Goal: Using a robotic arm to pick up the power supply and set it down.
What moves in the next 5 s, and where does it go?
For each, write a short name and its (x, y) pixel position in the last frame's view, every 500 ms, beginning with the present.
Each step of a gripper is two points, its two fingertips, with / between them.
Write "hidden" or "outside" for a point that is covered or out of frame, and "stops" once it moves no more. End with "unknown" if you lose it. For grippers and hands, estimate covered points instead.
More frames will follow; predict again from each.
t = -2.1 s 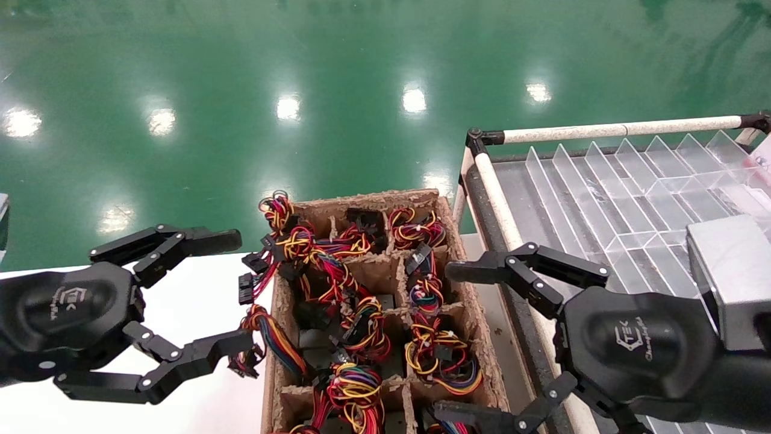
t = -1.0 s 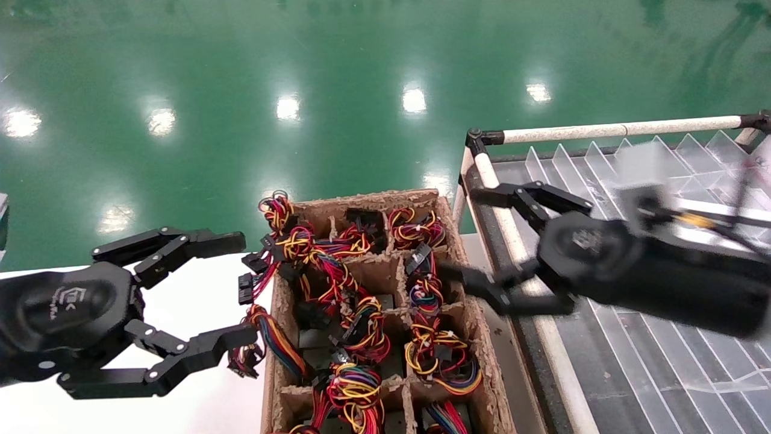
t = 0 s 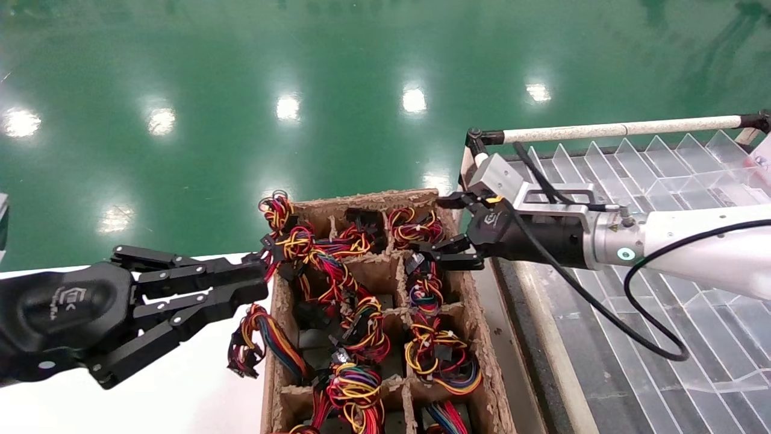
grey power supply with coloured wires: (417, 250) (417, 250) (417, 250) (416, 245) (429, 188) (483, 119) (520, 115) (523, 137) (523, 149) (519, 154) (512, 153)
robot's right gripper: (424, 243)/(445, 207) (426, 243)/(437, 223) (432, 237)/(435, 230) (424, 191)/(426, 185) (445, 84)/(446, 77) (505, 1)/outside (544, 13)/(546, 7) (533, 40)/(535, 35) (517, 66)/(519, 62) (502, 69)/(504, 64) (498, 74)/(500, 69)

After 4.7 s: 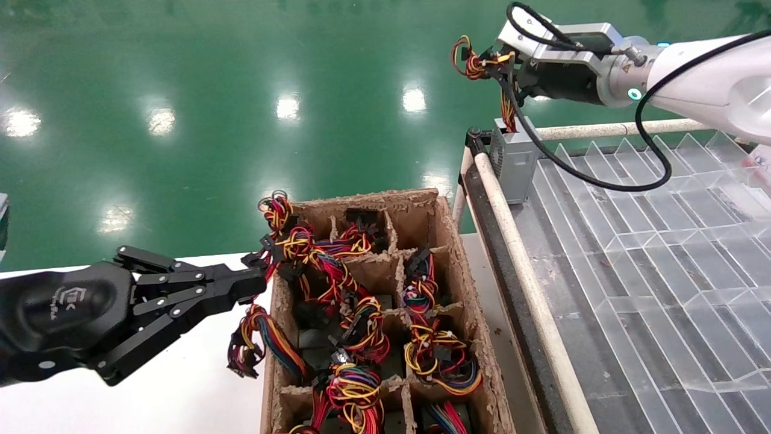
robot's left gripper: (264, 277)/(264, 272) (264, 277)/(264, 272) (264, 277)/(264, 272) (264, 277)/(264, 272) (264, 279)/(263, 271) (264, 293)/(259, 258) (256, 318)/(247, 241) (249, 330)/(239, 235) stops
robot's right gripper: (498, 71)/(500, 67) (498, 73)/(500, 68) (492, 70)/(499, 56) (481, 75)/(500, 42) (474, 105)/(503, 61) (468, 156)/(497, 105) (459, 266)/(478, 194) (461, 417)/(463, 301) (461, 408)/(464, 295) (460, 397)/(465, 288) (460, 394)/(465, 287)

